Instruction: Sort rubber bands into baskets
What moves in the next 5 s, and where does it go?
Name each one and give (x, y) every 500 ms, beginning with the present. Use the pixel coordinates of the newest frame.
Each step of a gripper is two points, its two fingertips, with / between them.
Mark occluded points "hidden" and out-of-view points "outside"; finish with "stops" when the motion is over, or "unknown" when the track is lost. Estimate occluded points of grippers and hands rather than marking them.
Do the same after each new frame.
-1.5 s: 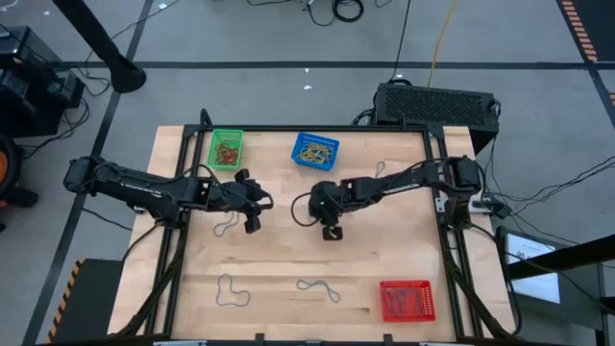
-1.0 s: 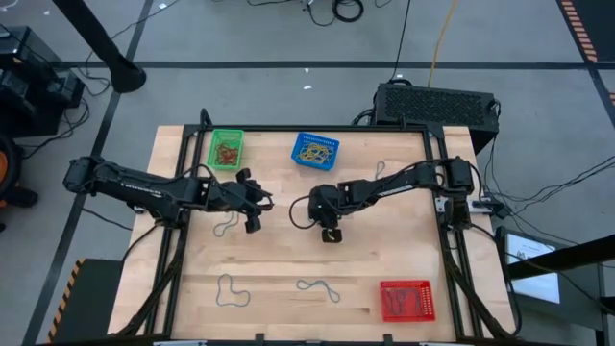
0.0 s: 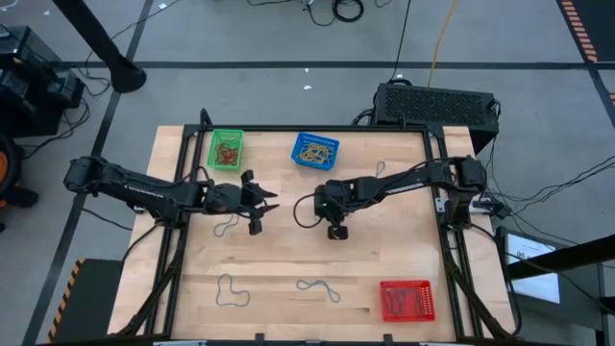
gray rubber band: (343, 210) hidden hidden hidden hidden hidden hidden (404, 304) stops
robot's left gripper: (278, 195)/(279, 205) (279, 196)/(281, 205) (280, 203)/(281, 212) (280, 206)/(281, 215) (281, 204)/(282, 214) (281, 205)/(281, 214) (273, 211)/(274, 220) (246, 217)/(249, 224) (227, 218)/(232, 224) (226, 219)/(230, 226) (225, 223)/(228, 230)
robot's right gripper: (326, 216)/(326, 216) (348, 235)/(348, 235) (384, 289)/(384, 289) (407, 301)/(407, 301) (410, 302)/(411, 301) (411, 307)/(414, 300) (395, 293)/(398, 287) (339, 257)/(338, 249) (322, 237)/(320, 229) (315, 239)/(314, 231) (315, 239)/(313, 231)

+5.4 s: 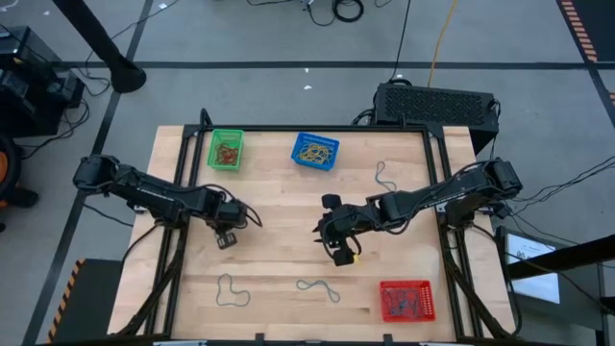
gray rubber band: (224, 225) hidden (277, 239) (281, 243) (282, 242) (282, 239) (303, 244) (348, 277) (381, 297) (403, 302) (406, 297)
robot's left gripper: (227, 227)/(227, 227) (251, 228)/(251, 228) (274, 236)/(274, 236) (276, 236)/(276, 236) (277, 236)/(277, 237) (277, 231)/(276, 237) (270, 228)/(269, 240) (268, 233)/(267, 245) (268, 234)/(267, 245) (268, 233)/(267, 245) (267, 238)/(265, 250)
robot's right gripper: (315, 240)/(313, 232) (311, 244)/(309, 236) (286, 243)/(284, 235) (279, 238)/(278, 230) (280, 235)/(279, 232) (280, 234)/(280, 234) (305, 238)/(305, 238) (353, 270)/(353, 270) (398, 294)/(398, 294) (432, 297)/(432, 297) (415, 290)/(415, 290)

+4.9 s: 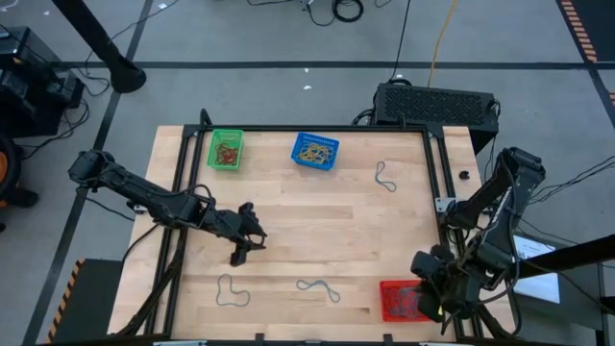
gray rubber band: (232, 292) (232, 292) (232, 292) (232, 292) (232, 292) (233, 293) (235, 296) (260, 288) (275, 272) (284, 269) (291, 266)
robot's left gripper: (267, 236)/(266, 247) (264, 246)/(262, 257) (260, 262)/(255, 274) (245, 285)/(241, 297) (238, 291)/(235, 302) (236, 291)/(234, 299) (233, 296)/(233, 296) (254, 289)/(254, 290) (271, 270)/(271, 270) (281, 265)/(281, 265) (286, 262)/(286, 262)
robot's right gripper: (417, 290)/(417, 290) (411, 294)/(411, 294) (413, 298)/(414, 293) (370, 307)/(370, 301) (348, 300)/(346, 294) (346, 299)/(344, 292) (346, 299)/(344, 292) (328, 287)/(327, 280) (293, 277)/(292, 266) (288, 272)/(285, 251) (287, 264)/(286, 255)

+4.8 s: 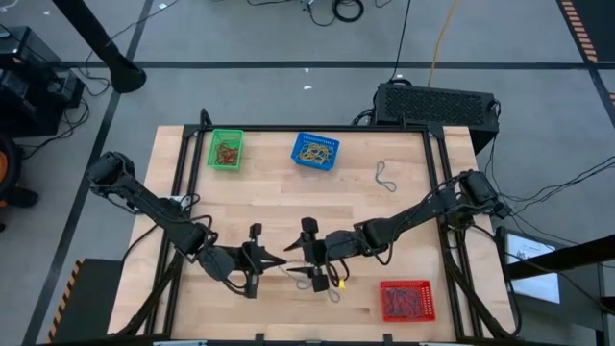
gray rubber band: (289, 270) (293, 259) (313, 256) (357, 266) (394, 280) (401, 299) (404, 302) (404, 302) hidden (406, 302) (406, 302)
robot's left gripper: (286, 263)/(286, 263) (286, 260)/(286, 263) (280, 244)/(281, 257) (258, 224)/(261, 235) (266, 220)/(269, 231) (279, 230)/(278, 243) (279, 231)/(278, 244) (280, 231)/(278, 244) (279, 232)/(278, 245) (280, 234)/(278, 247) (283, 238)/(282, 251)
robot's right gripper: (288, 269)/(285, 251) (289, 259)/(289, 258) (304, 252)/(304, 252) (346, 260)/(346, 260) (394, 284)/(394, 284) (406, 303)/(406, 303) (411, 302)/(411, 302) (415, 302)/(418, 297) (403, 303)/(408, 291) (339, 297)/(338, 284) (311, 290)/(310, 278)

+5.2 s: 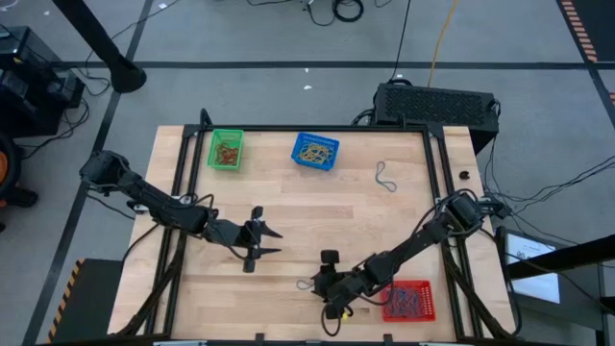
gray rubber band: (319, 289) (320, 290) (321, 290) (328, 291) (359, 294) (390, 296) hidden hidden hidden (405, 301) (405, 301)
robot's right gripper: (312, 290)/(311, 279) (314, 286)/(314, 278) (317, 283)/(317, 283) (333, 291)/(333, 291) (372, 284)/(372, 284) (398, 283)/(398, 283) (408, 298)/(408, 298) (411, 298)/(411, 297) (408, 298)/(410, 289) (382, 251)/(384, 244) (379, 192)/(383, 186)

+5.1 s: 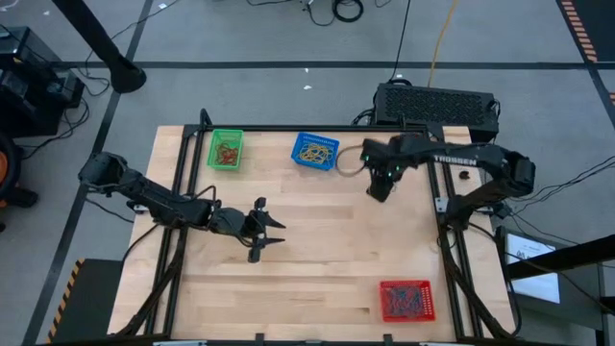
gray rubber band: (384, 178) (384, 178) (384, 178) (381, 174) (378, 188) (380, 230) (392, 270) (405, 294) (400, 299) (402, 301) (405, 302)
robot's left gripper: (286, 229)/(285, 241) (292, 214)/(292, 226) (296, 205)/(295, 217) (297, 187)/(297, 200) (297, 198)/(296, 210) (297, 205)/(295, 217) (297, 212)/(294, 225) (297, 212)/(294, 225) (296, 215)/(293, 228) stops
robot's right gripper: (381, 186)/(385, 181) (380, 182)/(383, 177) (379, 188)/(381, 183) (382, 179)/(382, 179) (378, 178)/(378, 178) (376, 221)/(376, 221) (397, 277)/(397, 277) (418, 303)/(418, 303) (409, 299)/(409, 299) (408, 300)/(410, 296) (383, 275)/(384, 270)

